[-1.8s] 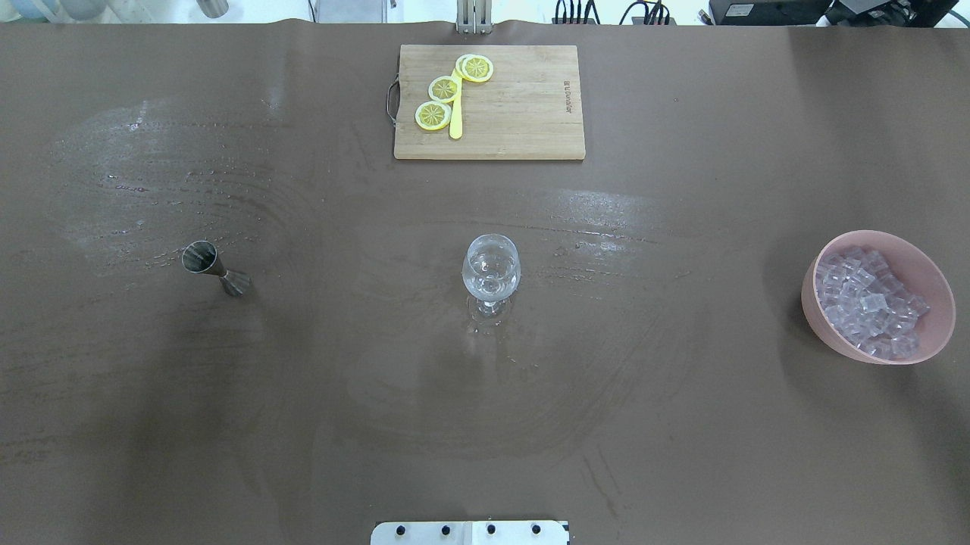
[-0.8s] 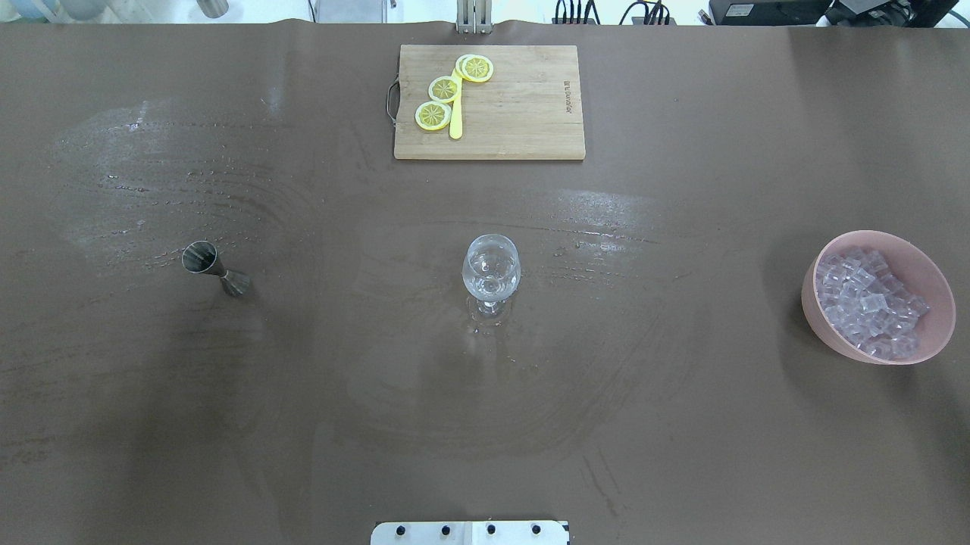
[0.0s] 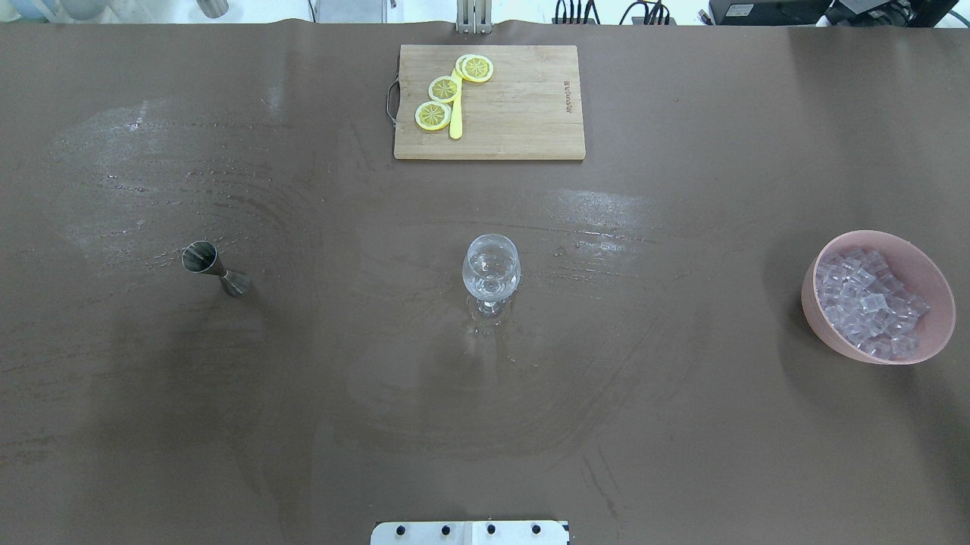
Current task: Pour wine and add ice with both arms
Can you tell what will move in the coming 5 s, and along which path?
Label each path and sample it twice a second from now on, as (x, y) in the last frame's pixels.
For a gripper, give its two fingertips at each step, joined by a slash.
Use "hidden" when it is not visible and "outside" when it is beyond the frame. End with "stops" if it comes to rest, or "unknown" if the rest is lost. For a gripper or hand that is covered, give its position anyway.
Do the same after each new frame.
robot's left gripper: outside outside outside (22, 133)/(66, 158) (68, 177)/(117, 204) (75, 204)/(131, 233) (93, 226)/(152, 255) (138, 267)/(197, 289) (163, 283)/(220, 298) (171, 278)/(227, 291) (202, 281)/(256, 294)

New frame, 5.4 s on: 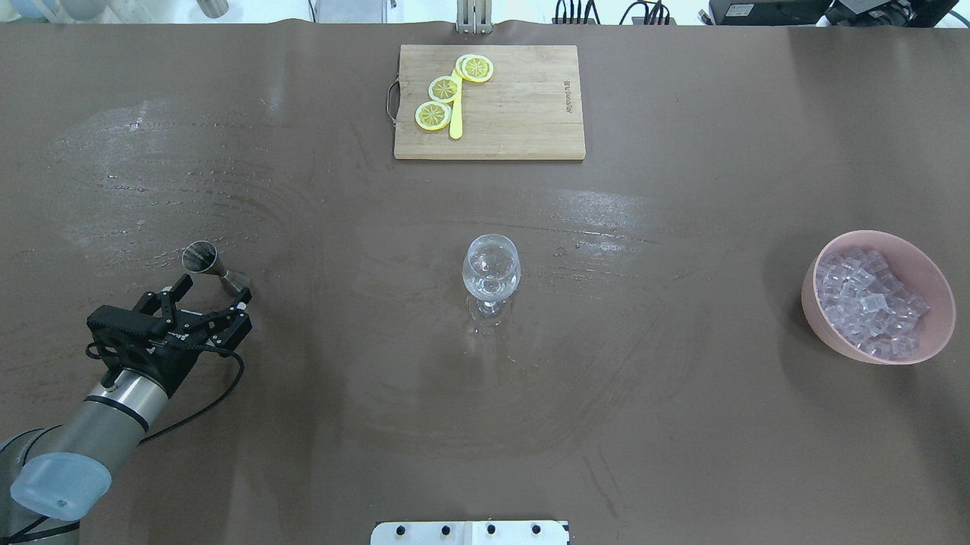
steel jigger: (214, 268) (214, 268) (214, 268) (214, 268) (214, 268) (214, 268) (214, 268) (214, 267) (212, 262) (219, 259) (268, 260)
robot's left gripper: (194, 277)/(249, 290) (189, 267)/(244, 279) (182, 259)/(238, 270) (196, 258)/(250, 268) (201, 256)/(253, 267) (210, 256)/(246, 263) (216, 254)/(242, 259) (218, 254)/(241, 258) (224, 254)/(236, 256) (232, 250)/(243, 253) (274, 248)/(286, 254)

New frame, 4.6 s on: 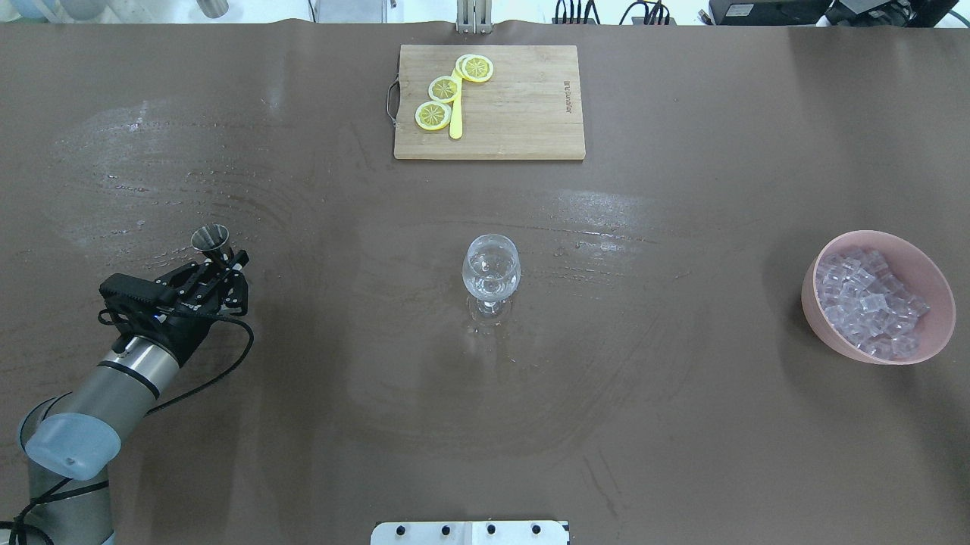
steel jigger: (220, 259) (275, 260) (329, 265) (366, 259) (396, 249) (414, 247) (428, 246) (435, 245) (442, 247) (457, 252) (462, 253)
robot's left gripper: (234, 249)/(246, 252) (284, 250)/(296, 256) (362, 264)/(372, 272) (396, 269)/(405, 280) (411, 245)/(418, 258) (418, 249)/(424, 262) (430, 252)/(436, 266) (431, 251)/(437, 266) (432, 254)/(438, 268) (444, 261)/(450, 275) (443, 257)/(449, 272)

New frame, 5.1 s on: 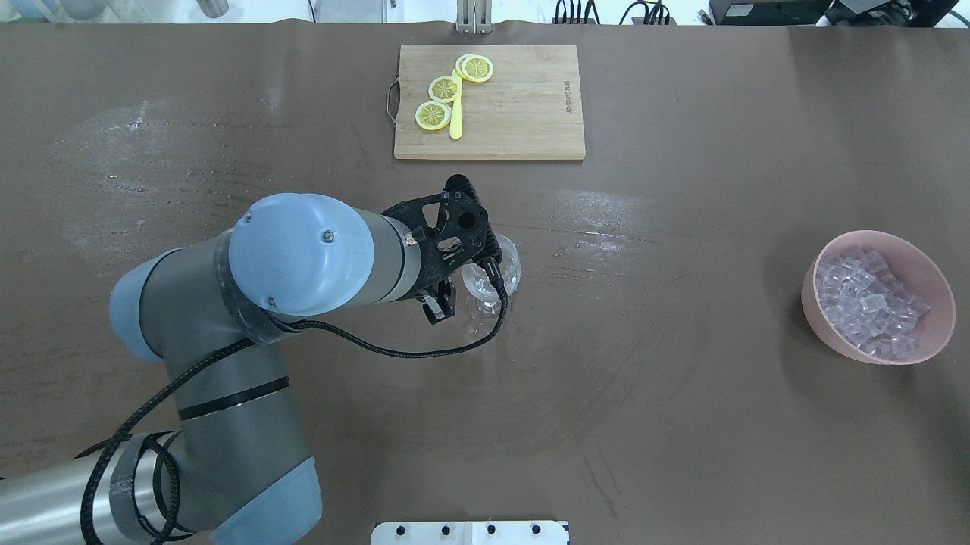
steel jigger: (462, 253) (464, 251) (466, 250) (469, 252) (472, 254) (478, 253) (483, 251) (485, 251) (483, 250) (470, 246) (435, 239)
robot's left gripper: (442, 256)/(448, 271) (436, 254)/(443, 269) (433, 247)/(439, 262) (428, 244)/(434, 259) (430, 250)/(436, 266) (432, 248)/(437, 263) (437, 241)/(442, 257) (440, 243)/(445, 259) (447, 243)/(453, 259) (450, 240)/(456, 256) (422, 239)/(428, 254)

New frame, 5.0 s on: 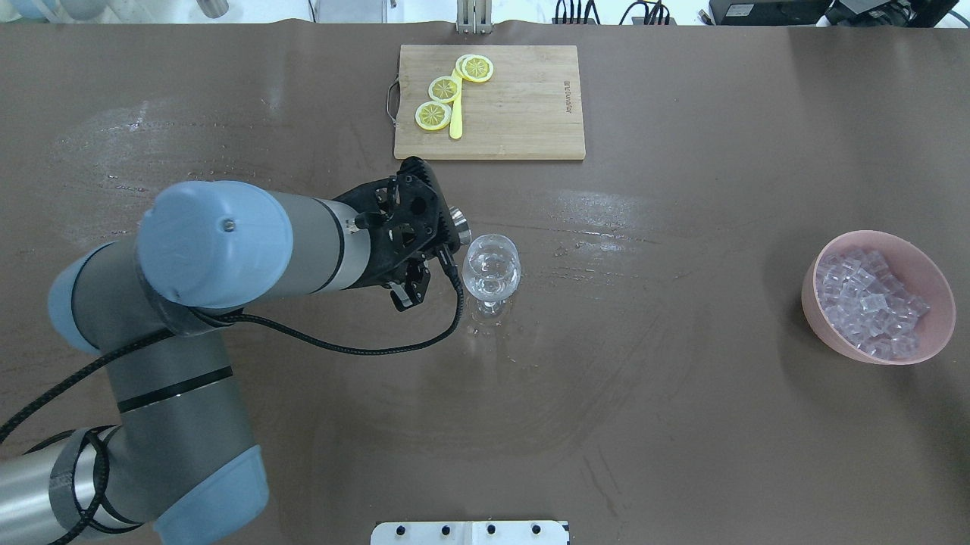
steel jigger: (438, 239) (379, 238) (312, 239) (267, 214) (242, 194) (238, 199) (226, 195) (204, 180) (195, 197) (189, 214) (196, 226)
robot's left gripper: (424, 239)/(430, 254) (378, 242)/(385, 256) (319, 244)/(326, 256) (279, 217)/(288, 226) (252, 193)/(263, 200) (245, 196)/(257, 201) (251, 211)/(262, 214) (218, 180)/(230, 181) (193, 196)/(207, 197) (194, 207)/(208, 209) (204, 222)/(217, 224)

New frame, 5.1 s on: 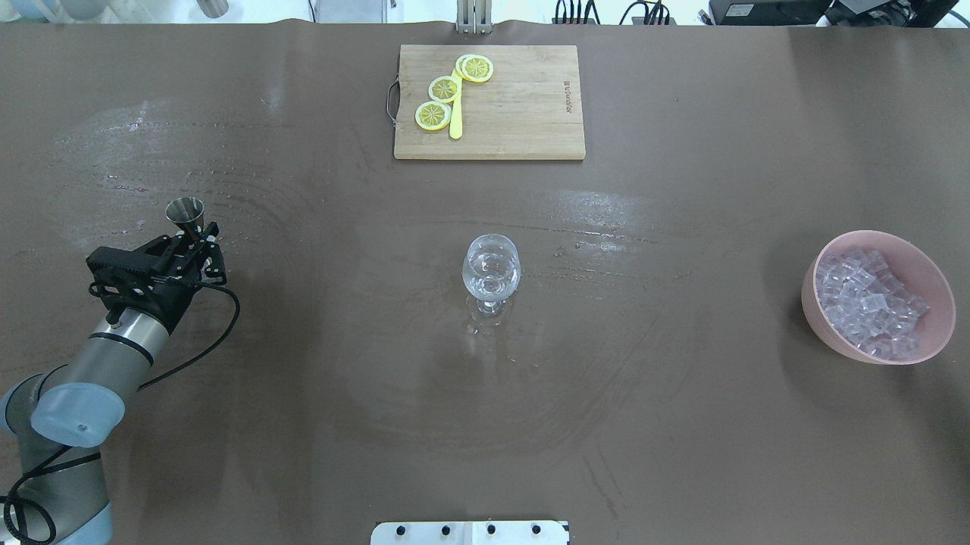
robot's left gripper: (204, 223)/(217, 225) (206, 227)/(219, 230) (206, 231)/(224, 235) (203, 231)/(225, 236) (193, 231)/(229, 239) (185, 235)/(239, 247) (179, 237)/(232, 250) (170, 231)/(225, 248) (167, 217)/(222, 239) (108, 191)/(159, 215) (4, 171)/(53, 200)

